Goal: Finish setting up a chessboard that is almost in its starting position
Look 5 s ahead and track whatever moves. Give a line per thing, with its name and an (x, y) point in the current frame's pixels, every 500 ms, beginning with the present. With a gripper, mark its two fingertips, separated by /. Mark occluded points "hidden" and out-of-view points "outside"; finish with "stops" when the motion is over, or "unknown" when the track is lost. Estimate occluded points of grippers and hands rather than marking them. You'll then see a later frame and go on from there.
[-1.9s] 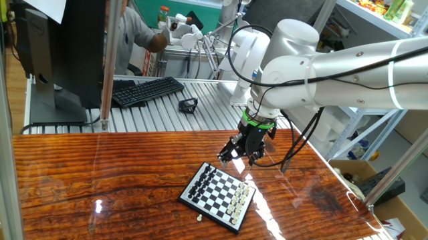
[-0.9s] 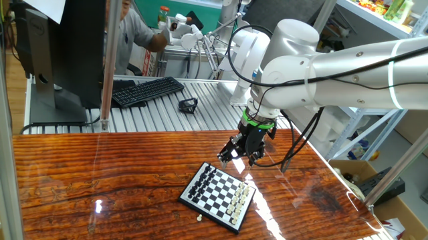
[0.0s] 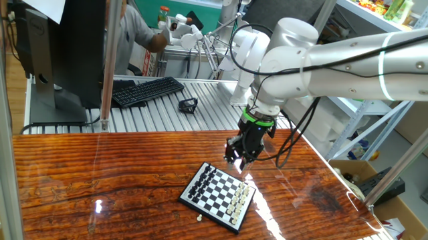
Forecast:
gripper: (227, 170)/(240, 170) (232, 171)/(233, 171) (233, 172)/(233, 172) (233, 171)/(233, 171) (232, 171)/(232, 171) (232, 171)/(232, 171) (232, 172)/(232, 172) (232, 173)/(232, 173) (231, 173)/(231, 173) (234, 183)/(234, 183) (234, 194)/(234, 194)

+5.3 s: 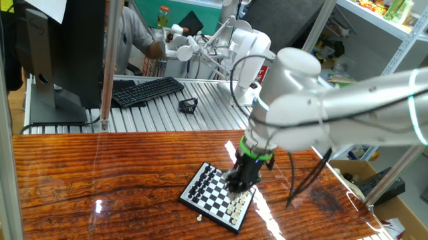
gripper: (229, 201)/(229, 201) (220, 213)/(220, 213) (210, 213)/(210, 213) (204, 208)/(204, 208) stops

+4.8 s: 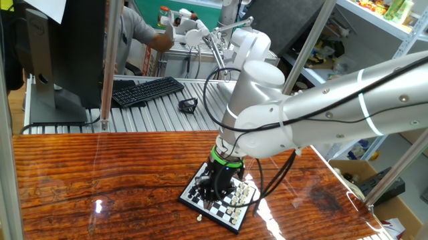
gripper: (205, 208)/(205, 208) (202, 207)/(202, 207) (200, 205)/(200, 205) (200, 206)/(200, 206) (195, 210)/(195, 210) stops

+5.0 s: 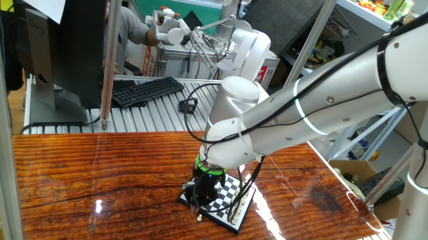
gripper: (193, 212)/(193, 212) (193, 212)/(193, 212) (193, 212)/(193, 212) (193, 212)/(193, 212) (193, 212)/(193, 212) (192, 212)/(192, 212) (193, 211)/(193, 211) (197, 216)/(197, 216) (202, 217)/(202, 217) (203, 217)/(203, 217) (204, 219)/(204, 219)

